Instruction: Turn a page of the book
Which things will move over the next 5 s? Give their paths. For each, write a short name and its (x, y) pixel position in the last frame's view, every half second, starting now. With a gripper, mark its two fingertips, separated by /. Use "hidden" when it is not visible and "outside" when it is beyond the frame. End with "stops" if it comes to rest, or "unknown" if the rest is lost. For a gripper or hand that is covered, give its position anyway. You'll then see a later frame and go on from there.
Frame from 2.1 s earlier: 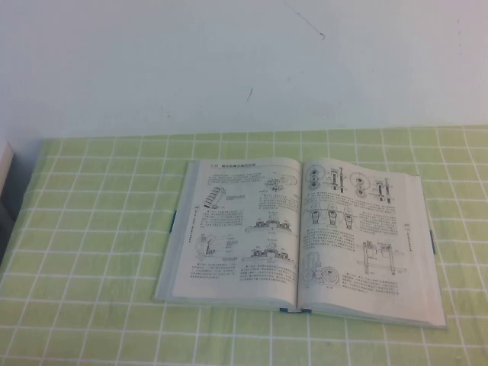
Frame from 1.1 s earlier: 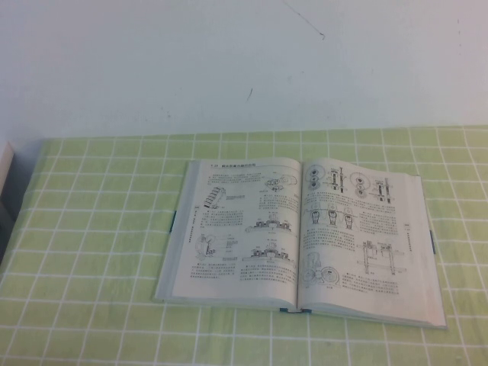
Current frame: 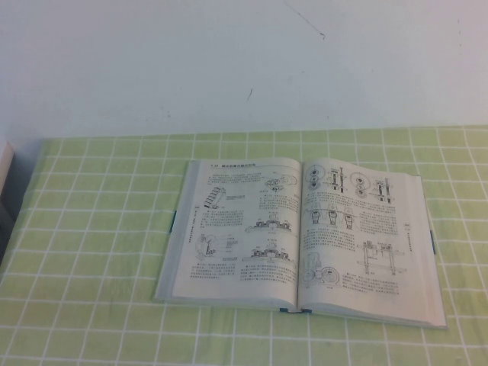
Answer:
printed book page: (363, 239) (363, 239) (363, 239) (363, 239) (363, 239) (363, 239) (363, 239) (363, 239) (358, 235) (350, 230) (356, 234)
robot's left gripper: outside outside outside outside (76, 188)/(76, 188) (204, 196)/(204, 196) (206, 233)/(206, 233) (206, 243)/(206, 243) stops
robot's right gripper: outside outside outside outside outside (429, 166)/(431, 165) (384, 218)/(402, 216) (396, 237)/(416, 235) (390, 252)/(410, 253) (370, 243)/(387, 246) (365, 227)/(380, 231)

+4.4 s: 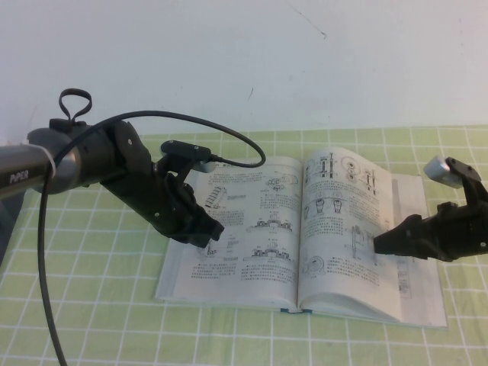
printed book page: (348, 229) (355, 233) (361, 237) (347, 226) (339, 211) (342, 206) (348, 205) (351, 205) (351, 207) (353, 204) (355, 208)
robot's left gripper: (208, 242)/(208, 242) (208, 242)/(208, 242) (208, 242)/(208, 242) (208, 242)/(208, 242) (210, 241)/(210, 241) (211, 241)/(211, 241) (213, 240)/(213, 240) (260, 219)/(260, 219) (322, 276)/(322, 276) (309, 267)/(309, 267) (339, 263)/(339, 263)
robot's right gripper: (373, 246)/(390, 248) (364, 230)/(379, 235) (396, 247)/(415, 250) (369, 230)/(382, 239) (357, 202)/(364, 213) (356, 188)/(362, 200) (357, 169)/(362, 181) (357, 175)/(363, 186) (354, 176)/(360, 188) (357, 147)/(362, 160) (347, 169)/(355, 181)

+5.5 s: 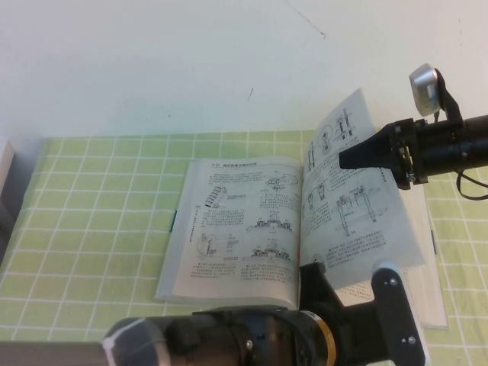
printed book page: (354, 201) (351, 199) (346, 199) (341, 199) (341, 204) (323, 211) (278, 220) (242, 227) stops
robot's left gripper: (365, 340)/(365, 340) (392, 339)/(392, 339) (368, 300)/(368, 300) (362, 279)/(362, 279) (362, 278)/(362, 278) (362, 278)/(362, 278) (336, 263)/(336, 263) (263, 259)/(263, 259) (243, 258)/(243, 258) (225, 194)/(225, 194) (105, 66)/(105, 66)
robot's right gripper: (340, 162)/(347, 175) (339, 153)/(346, 168) (339, 147)/(345, 163) (339, 148)/(345, 163) (378, 145)/(385, 158) (368, 238)/(369, 238) (366, 269)/(366, 269) (367, 269)/(367, 269) (367, 269)/(367, 269) (421, 207)/(422, 207) outside

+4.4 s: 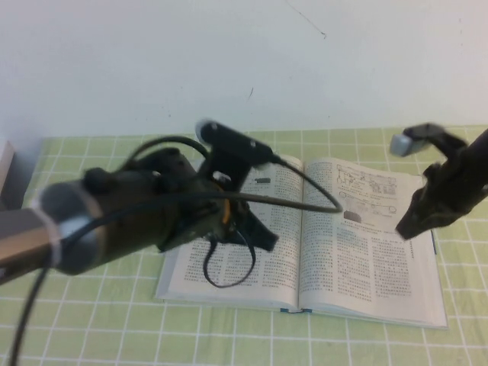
robot's left gripper: (235, 215)/(235, 215) (133, 86)/(133, 86) (75, 141)/(75, 141) (86, 220)/(86, 220) (86, 219)/(86, 219) (83, 219)/(83, 219) outside outside outside outside outside
robot's right gripper: (400, 228)/(400, 228) outside outside outside outside stops

